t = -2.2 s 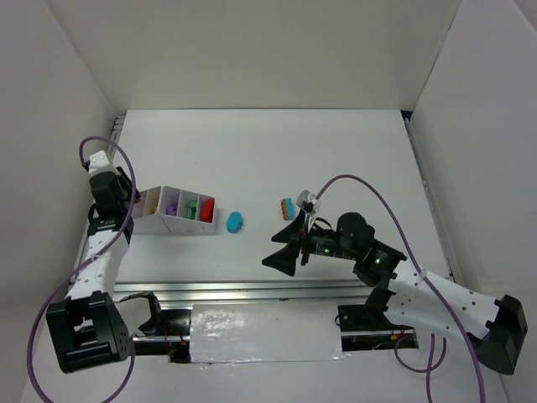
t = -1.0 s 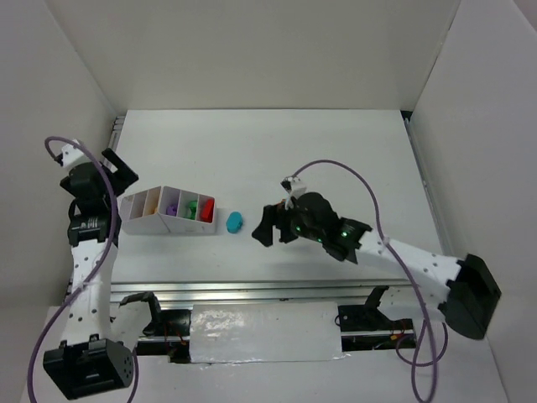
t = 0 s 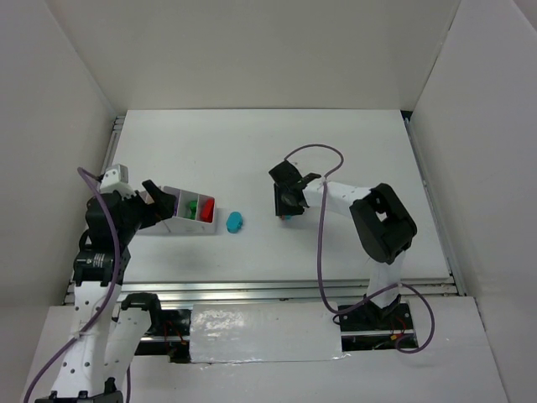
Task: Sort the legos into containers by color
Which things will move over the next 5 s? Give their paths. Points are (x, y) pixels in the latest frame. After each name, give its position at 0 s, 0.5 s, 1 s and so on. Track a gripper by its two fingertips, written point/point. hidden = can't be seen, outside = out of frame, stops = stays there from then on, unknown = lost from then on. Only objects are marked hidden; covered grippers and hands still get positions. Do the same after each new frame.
flat orange-brown lego plate: (283, 209) (264, 211) (244, 214) (248, 214) (244, 225) (242, 236) (241, 238) (239, 236) (233, 229) hidden hidden
rectangular teal lego brick: (287, 208) (269, 212) (250, 215) (253, 215) (251, 224) (249, 235) (249, 238) (253, 239) (264, 239) (273, 238) (275, 241)
robot's left gripper: (148, 204)/(174, 196) (214, 211)/(230, 207) (233, 217)/(246, 213) (242, 214)/(247, 213) (245, 220)/(247, 225) (245, 230)/(244, 237) (245, 232)/(243, 239) (242, 230)/(241, 237) (200, 184)/(207, 187) (110, 188)/(121, 183) (122, 190)/(132, 186)
robot's right gripper: (280, 215)/(290, 214) (242, 227)/(252, 223) (239, 226)/(249, 222) (231, 228)/(254, 219) (263, 236)/(273, 219) (254, 235)/(259, 222) (245, 235)/(247, 225) (249, 234)/(250, 226) (268, 229)/(271, 221) (269, 235)/(272, 228) (271, 239)/(274, 232)

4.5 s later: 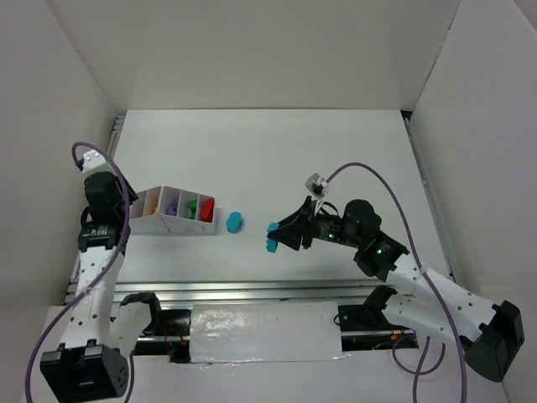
rectangular teal lego brick: (273, 238) (275, 241) (276, 243) (275, 243) (272, 243) (266, 232) (259, 232) (257, 229) (175, 175) hidden hidden
robot's left gripper: (113, 188)/(124, 183) (122, 190)/(131, 186) (124, 194)/(134, 190) (122, 198)/(137, 192) (109, 187)/(137, 174) (228, 217)/(239, 229) (256, 232)/(257, 256) (260, 237)/(260, 243) (177, 172)/(186, 173) (110, 203)/(121, 198) (116, 208)/(127, 206)
robot's right gripper: (268, 234)/(272, 227) (271, 239)/(274, 232) (273, 240)/(276, 232) (272, 240)/(275, 232) (269, 239)/(273, 232) (265, 229)/(267, 223) (257, 225)/(257, 219) (254, 226)/(254, 220) (275, 217)/(283, 199) (273, 229)/(285, 213) (274, 231)/(286, 214)

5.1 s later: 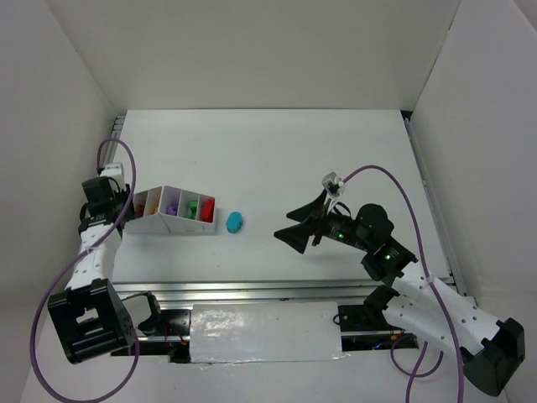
robot's left gripper: (117, 210)/(129, 208) (117, 208)/(128, 206) (113, 205)/(125, 204) (113, 209)/(125, 208) (114, 210)/(126, 208) (112, 210)/(128, 207) (96, 200)/(126, 191) (125, 174)/(154, 168) (218, 207)/(245, 213) (224, 207)/(251, 211) (189, 186)/(218, 182)
robot's right gripper: (275, 231)/(287, 214) (276, 231)/(288, 214) (275, 232)/(287, 215) (275, 233)/(287, 215) (276, 234)/(287, 216) (276, 234)/(287, 216) (274, 230)/(287, 215) (279, 212)/(303, 217) (307, 202)/(331, 212) (304, 209)/(328, 219) (262, 221)/(286, 227)

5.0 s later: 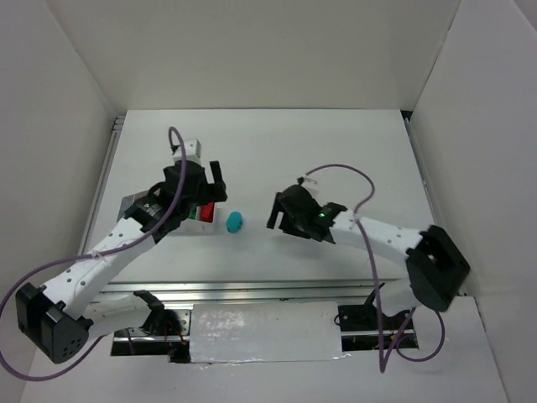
rounded teal lego brick: (234, 222) (236, 224) (239, 226) (242, 225) (250, 211) (242, 211) (242, 210) (241, 207) (224, 193) (167, 173) hidden
robot's left gripper: (194, 188)/(223, 185) (158, 188)/(189, 184) (157, 201)/(188, 198) (167, 210)/(196, 210) (221, 220)/(236, 225) (232, 219)/(246, 224) (233, 216)/(244, 221) (237, 216)/(243, 219) (219, 198)/(227, 201) (148, 178)/(161, 178) (113, 174)/(125, 175)
robot's right gripper: (268, 223)/(292, 229) (230, 219)/(254, 223) (230, 220)/(251, 223) (242, 227)/(256, 229) (246, 205)/(259, 209) (238, 204)/(251, 208) (238, 205)/(251, 209) (237, 203)/(251, 207) (254, 198)/(275, 206) (300, 198)/(319, 206) (293, 213)/(315, 219)

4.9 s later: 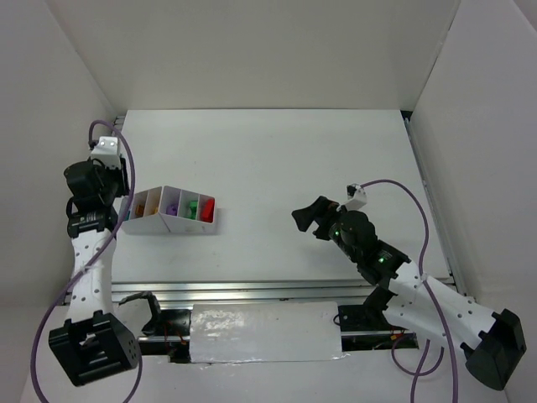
robot's left gripper: (112, 172)/(124, 173) (120, 196)/(131, 196) (113, 207)/(124, 206) (114, 208)/(125, 207) (114, 211)/(125, 210) (115, 211)/(127, 210) (116, 211)/(129, 209) (116, 211)/(133, 209) (88, 190)/(121, 182) (89, 188)/(124, 176) (94, 235)/(126, 222)
robot's right gripper: (294, 212)/(315, 218) (291, 215)/(311, 220) (291, 216)/(311, 220) (291, 216)/(311, 220) (291, 217)/(311, 221) (291, 217)/(311, 221) (291, 217)/(310, 221) (290, 217)/(310, 220) (290, 217)/(309, 220) (311, 195)/(336, 199) (382, 220)/(405, 221)

